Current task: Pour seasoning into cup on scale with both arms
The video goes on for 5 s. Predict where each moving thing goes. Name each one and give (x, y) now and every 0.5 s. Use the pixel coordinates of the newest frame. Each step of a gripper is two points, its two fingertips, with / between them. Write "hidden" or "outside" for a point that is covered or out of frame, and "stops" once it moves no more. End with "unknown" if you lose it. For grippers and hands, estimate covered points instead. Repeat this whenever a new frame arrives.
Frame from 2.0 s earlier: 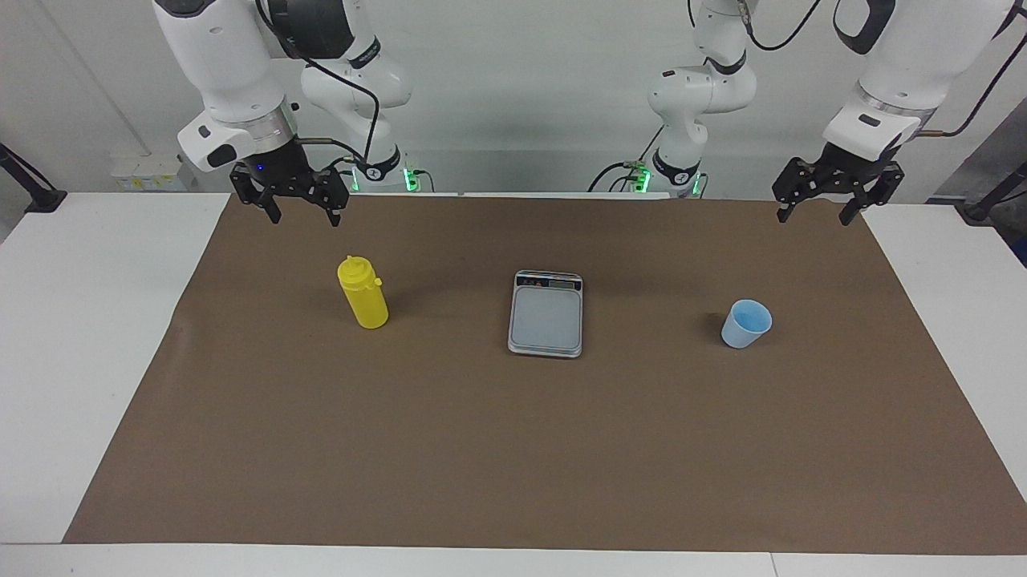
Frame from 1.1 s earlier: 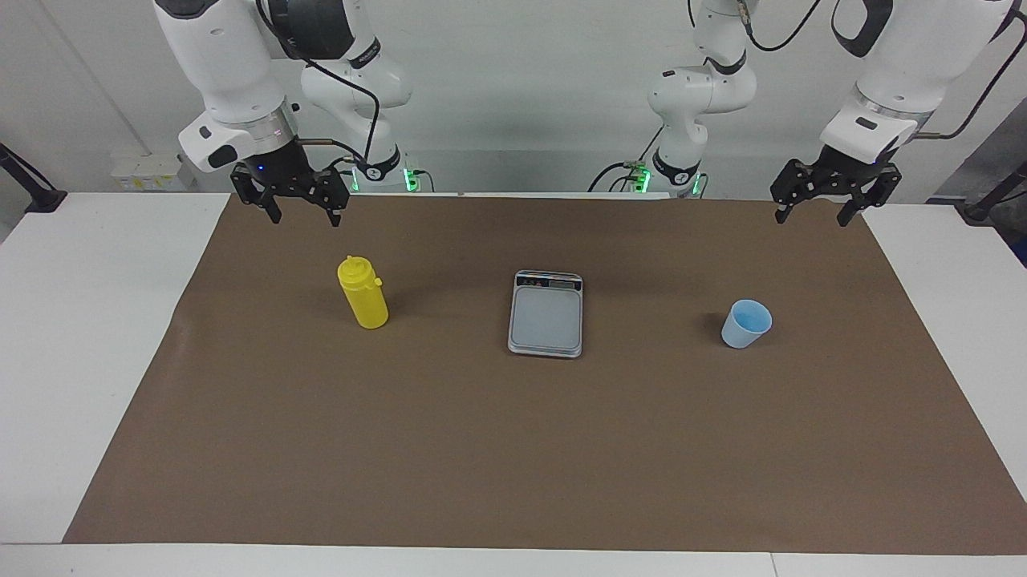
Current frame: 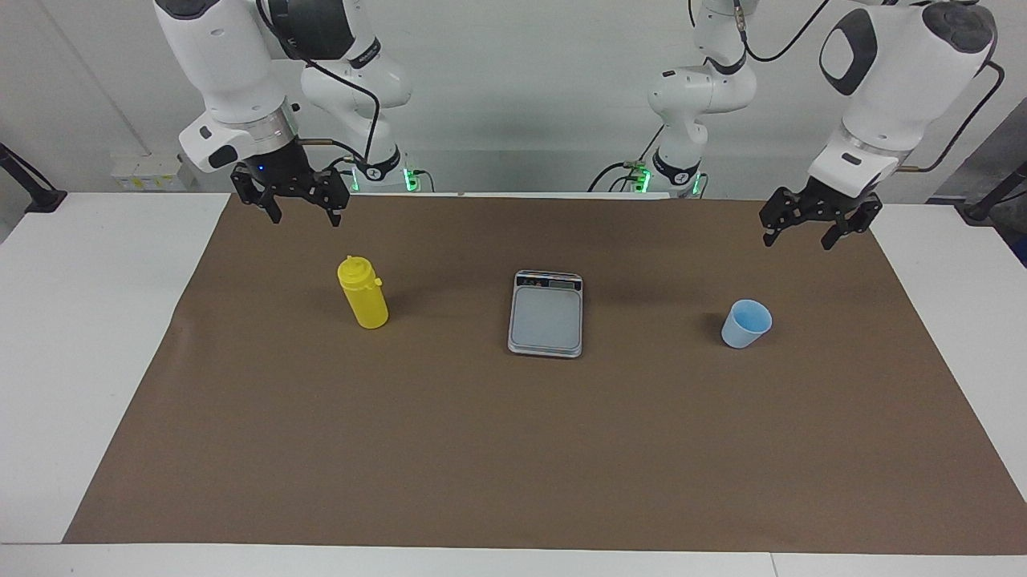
blue plastic cup: (746, 324) (746, 324) (746, 324) (746, 323) (747, 322) (748, 322) (698, 300) (654, 288) (547, 293) (548, 305) (550, 306)
robot's left gripper: (767, 264)/(820, 264) (774, 304)/(820, 300) (759, 316)/(800, 309) (756, 323)/(782, 318) (763, 324)/(765, 324) (779, 313)/(781, 313) (690, 296)/(692, 296) (578, 278)/(580, 278) (564, 298)/(566, 298) (564, 309)/(566, 309) (556, 310)/(578, 310)

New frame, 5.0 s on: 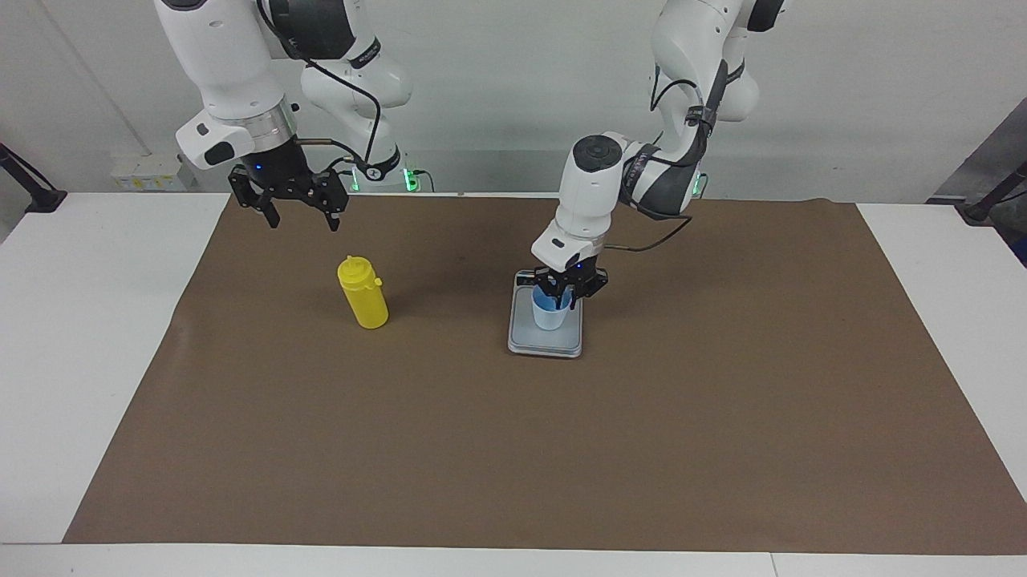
yellow squeeze bottle: (363, 292) (363, 292) (363, 292) (363, 292) (363, 292) (363, 292) (378, 296) (416, 305) (455, 317) (456, 324) (463, 328)
robot's left gripper: (555, 309)/(580, 309) (599, 286)/(649, 283) (707, 254)/(763, 254) (775, 229)/(836, 229) (775, 233)/(833, 234) (792, 221)/(849, 221) stops
robot's right gripper: (278, 223)/(332, 227) (284, 214)/(323, 236) (284, 227)/(305, 259) (301, 251)/(312, 286) (330, 273)/(334, 309) (354, 279)/(355, 317) (380, 285)/(382, 313) (422, 299)/(421, 325) (460, 315)/(462, 335) (452, 325)/(463, 341) (461, 332)/(476, 346)

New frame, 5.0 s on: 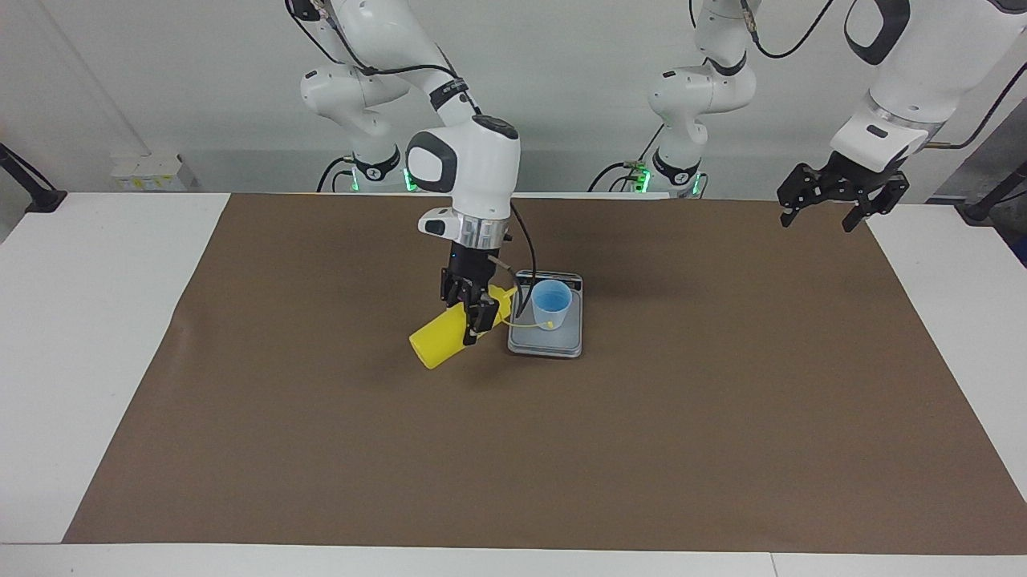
yellow squeeze bottle: (461, 327) (495, 342) (504, 336) (519, 328) (525, 325) (525, 323) (513, 317) (502, 306) (497, 297) (470, 288) (427, 277)
robot's right gripper: (458, 332)/(473, 345) (489, 347)/(510, 357) (494, 345)/(518, 353) (508, 338)/(535, 344) (517, 332)/(544, 338) (518, 331)/(545, 336) (504, 327)/(530, 333) (497, 309)/(511, 320) (498, 300)/(504, 316) (477, 287)/(478, 308) (430, 272)/(435, 294)

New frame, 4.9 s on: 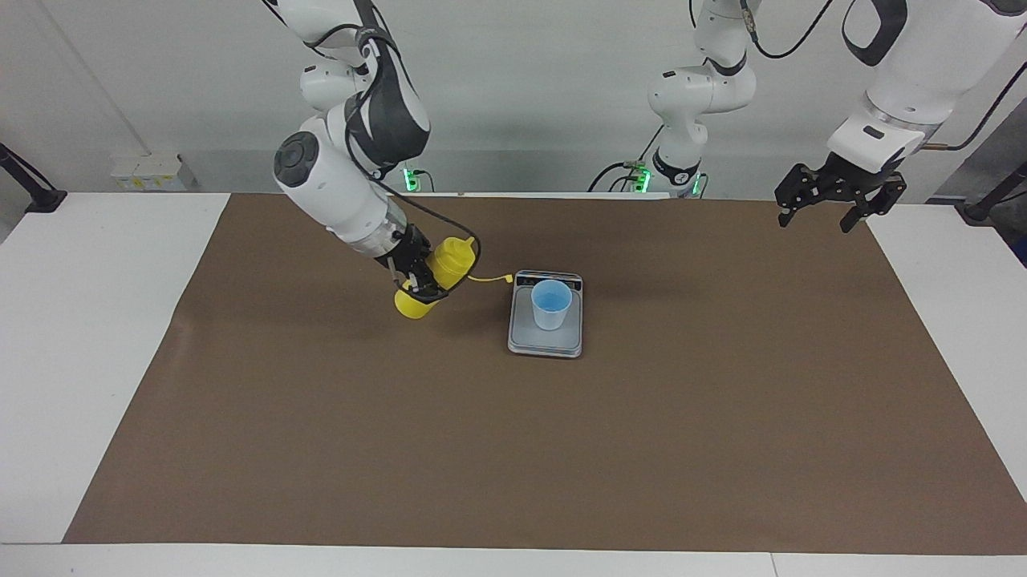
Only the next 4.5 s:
yellow squeeze bottle: (435, 277) (402, 274) (382, 271) (375, 278) stops
robot's right gripper: (442, 274)/(446, 296) (395, 268)/(400, 288) (392, 268)/(394, 286) (382, 260)/(383, 292) (354, 255)/(357, 288) (307, 247)/(324, 274) (314, 236)/(352, 251) (314, 232)/(363, 240) (297, 227)/(353, 231) (282, 217)/(340, 219)

